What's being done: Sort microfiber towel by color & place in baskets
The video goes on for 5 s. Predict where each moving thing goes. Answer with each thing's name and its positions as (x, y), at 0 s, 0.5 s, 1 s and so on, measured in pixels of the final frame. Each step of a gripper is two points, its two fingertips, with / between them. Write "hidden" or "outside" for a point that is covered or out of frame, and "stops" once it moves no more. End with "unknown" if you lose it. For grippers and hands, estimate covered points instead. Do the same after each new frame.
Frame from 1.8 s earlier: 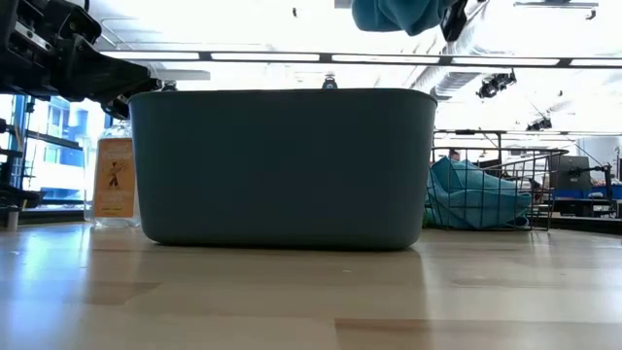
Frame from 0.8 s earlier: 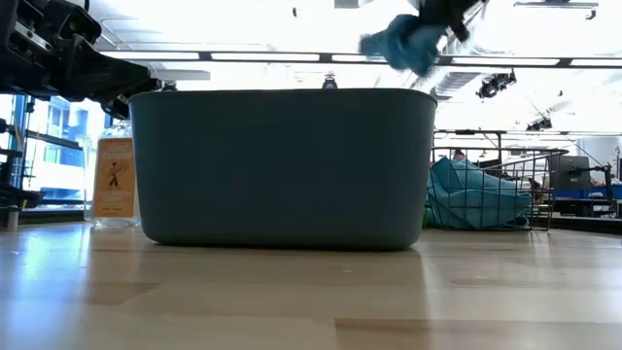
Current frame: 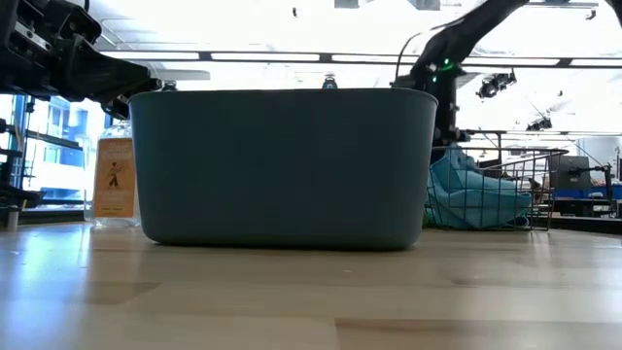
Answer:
robot's left gripper: (150, 76)/(150, 76) (150, 76)/(150, 76) (150, 76)/(150, 76) (150, 76)/(150, 76) (150, 76)/(150, 76) (148, 27)/(148, 27) outside outside outside outside outside
robot's right gripper: (437, 178)/(438, 178) (436, 187)/(441, 187) (443, 162)/(454, 160) (434, 110)/(447, 117) outside/(438, 22) outside/(393, 19) outside outside outside outside/(410, 23) outside/(414, 31)

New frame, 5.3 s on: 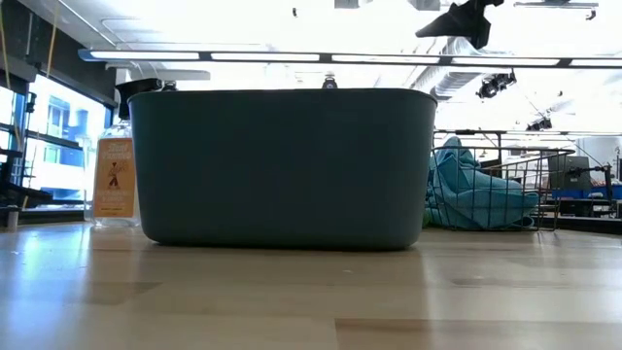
green microfiber towel: hidden hidden hidden hidden hidden (252, 33) (260, 33) (257, 41) (252, 56) hidden hidden
robot's left gripper: outside outside outside outside outside outside outside outside (226, 7)/(226, 7) (195, 82)/(195, 82) (174, 122)/(174, 122)
robot's right gripper: outside/(414, 34) (409, 2)/(415, 36) (409, 4)/(415, 36) (409, 4)/(414, 36) outside/(406, 19) outside outside outside outside outside outside

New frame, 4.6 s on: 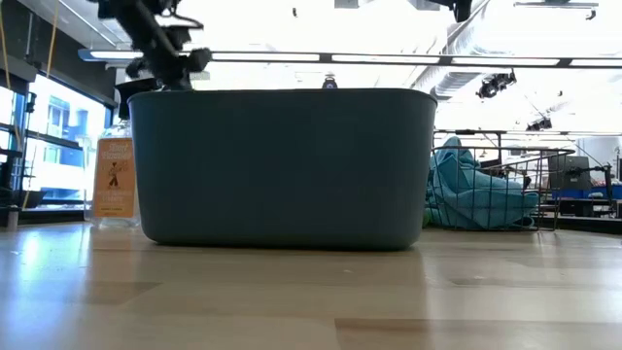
robot's left gripper: (192, 96)/(192, 96) (164, 130)/(164, 130) (151, 133)/(151, 133) (152, 114)/(152, 114) (147, 124)/(158, 126) (181, 69)/(196, 61) (191, 6)/outside outside outside outside outside
robot's right gripper: outside outside outside outside outside/(397, 2) outside/(397, 3) outside outside outside outside outside

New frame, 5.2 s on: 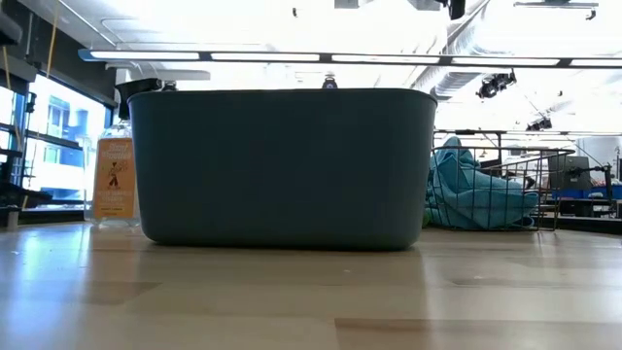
teal microfiber towel: hidden hidden hidden (12, 21) (123, 18) (189, 9) (241, 7) (277, 10) (288, 9) (295, 4) (328, 6)

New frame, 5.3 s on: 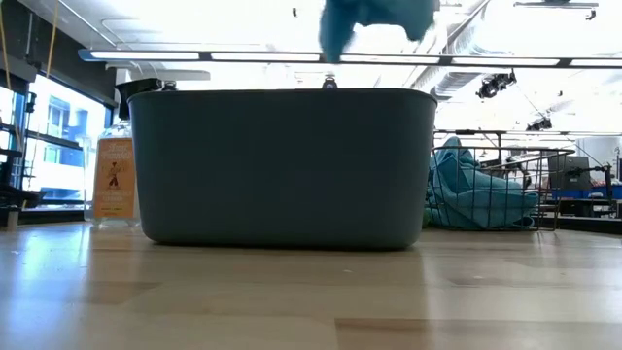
teal microfiber towel: (453, 169) (453, 169) (453, 169) (453, 173) (452, 177) (451, 183) stops
teal microfiber towel: (375, 10) (478, 64) (468, 94) (472, 137) (483, 160) (487, 173) (489, 178) (488, 168) (486, 162) (487, 164) (490, 175)
robot's right gripper: outside (441, 38)/(441, 38) (441, 63)/(441, 63) (434, 137)/(434, 137) (461, 157)/(461, 157) (464, 204)/(464, 204) (466, 209)/(466, 209) (470, 165)/(468, 169) (458, 120)/(459, 125) (442, 123)/(443, 124) (456, 184)/(456, 184)

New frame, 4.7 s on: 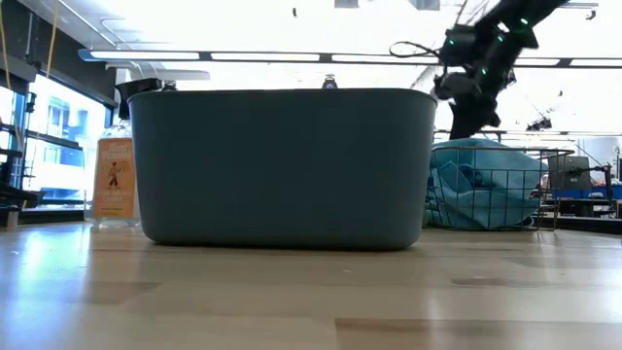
teal microfiber towel: (487, 165) (492, 182) (492, 172) stops
robot's right gripper: (449, 147)/(450, 148) (466, 202)/(466, 202) (448, 148)/(448, 148) (411, 55)/(411, 55) outside/(385, 0) outside outside (364, 26)/(364, 26) (367, 34)/(367, 34) (369, 39)/(369, 40) (371, 43)/(371, 43)

